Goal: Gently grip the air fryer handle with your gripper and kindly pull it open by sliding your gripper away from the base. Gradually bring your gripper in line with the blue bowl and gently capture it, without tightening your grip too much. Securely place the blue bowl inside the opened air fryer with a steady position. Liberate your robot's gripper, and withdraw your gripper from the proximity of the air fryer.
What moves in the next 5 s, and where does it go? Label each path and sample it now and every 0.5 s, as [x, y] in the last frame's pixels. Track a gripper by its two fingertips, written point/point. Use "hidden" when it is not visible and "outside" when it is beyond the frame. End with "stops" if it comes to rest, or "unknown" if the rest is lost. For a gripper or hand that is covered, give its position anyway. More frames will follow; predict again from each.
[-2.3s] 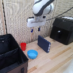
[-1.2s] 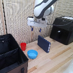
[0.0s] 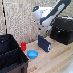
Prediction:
black air fryer basket: [62, 34] [62, 34] [62, 34] [62, 34] [62, 34] [62, 34] [62, 34] [62, 34] [62, 34] [60, 35] [59, 36]
gripper: [47, 31]/[41, 30] [52, 32]/[47, 30] [57, 31]/[53, 28] [61, 32]/[56, 30] [60, 34]/[56, 31] [60, 35]/[55, 33] [60, 36]/[55, 35] [59, 36]/[57, 36] [58, 37]/[56, 36] [57, 37]/[54, 37] [54, 38]/[52, 37]

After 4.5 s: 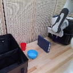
black air fryer basket: [60, 35] [59, 36] [58, 36] [58, 36] [57, 37] [56, 39] stops
gripper: [57, 37]/[54, 37] [54, 38]/[52, 37] [54, 38]/[51, 37] [54, 39]/[51, 38] [53, 40]/[51, 39] [51, 43]/[48, 42] [51, 40]/[46, 39] [52, 34]/[46, 32] [50, 33]/[44, 32] [47, 35]/[40, 34] [45, 39]/[37, 39]

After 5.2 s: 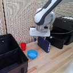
blue bowl: [33, 54] [33, 54] [33, 54] [33, 54] [32, 54] [31, 53] [30, 44] [30, 34] [35, 28] [41, 26] [46, 27]
gripper: [44, 41]/[36, 41] [42, 47]/[34, 47] [41, 53]/[34, 54] [41, 55]/[34, 56] [39, 55]/[36, 55] [37, 53]/[37, 53] [36, 44]/[36, 44] [36, 35]/[36, 35] [40, 28]/[40, 28] [45, 26]/[45, 26] [50, 28]/[50, 28]

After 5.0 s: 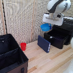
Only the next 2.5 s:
blue bowl: [46, 27] [50, 29] [53, 30] [54, 33] [53, 35] [53, 36]
gripper: [50, 28]/[50, 28] [54, 30]/[54, 30] [58, 31]/[58, 31] [58, 33]/[58, 33] [57, 36]/[56, 36] [59, 35]/[55, 35]

